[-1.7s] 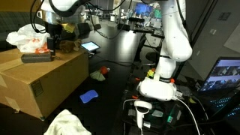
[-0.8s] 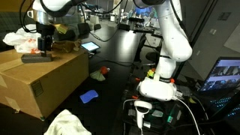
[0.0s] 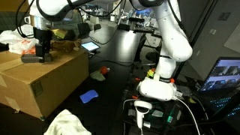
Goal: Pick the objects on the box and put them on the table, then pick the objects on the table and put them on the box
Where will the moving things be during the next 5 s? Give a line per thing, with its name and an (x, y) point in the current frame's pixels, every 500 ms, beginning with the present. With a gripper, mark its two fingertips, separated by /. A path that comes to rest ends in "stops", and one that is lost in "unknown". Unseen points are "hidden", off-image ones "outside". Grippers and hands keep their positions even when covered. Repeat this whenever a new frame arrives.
dark gray rectangular eraser: (36, 58) (35, 60) (35, 63) (44, 67) (60, 77) (79, 93) (79, 102) (79, 111) (80, 118) (84, 123) (84, 123)
gripper: (47, 57)/(43, 62) (45, 59)/(42, 63) (46, 61)/(43, 65) (55, 65)/(53, 70) (69, 76)/(68, 82) (86, 91)/(87, 97) (90, 100)/(92, 108) (87, 109)/(88, 118) (87, 113)/(88, 122) (89, 111)/(90, 123) (86, 109)/(87, 124)

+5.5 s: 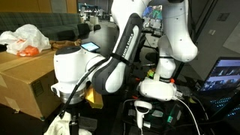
dark gray rectangular eraser: (84, 123) (84, 123) (84, 123) (84, 123) (84, 123) (84, 123) (84, 123) (85, 121) (86, 117) (86, 115) (82, 121)
white towel: (67, 126) (67, 126) (67, 126) (67, 126) (67, 127) (67, 128) (67, 131) (67, 131) (69, 127) (68, 122) (59, 111)
gripper: (78, 117)/(76, 133) (68, 133)/outside (65, 119)/outside (70, 119)/outside (67, 121)/outside (63, 123)/outside (62, 131)/outside (62, 128)/outside (65, 124)/(65, 126) (65, 117)/(65, 119) (57, 102)/(56, 105)

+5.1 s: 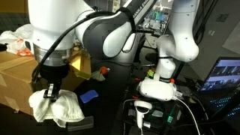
white towel: (57, 107) (41, 97) (27, 96) (23, 61) (20, 33) (26, 48) (33, 53) (40, 54) (44, 55) stops
gripper: (55, 98)/(54, 101) (42, 83)/(40, 85) (24, 71)/(19, 73) (28, 28)/(24, 27) (27, 19)/(23, 18) (25, 42)/(21, 43) (36, 44)/(33, 44) (47, 42)/(40, 44) (55, 40)/(44, 43) (87, 37)/(83, 40) unknown

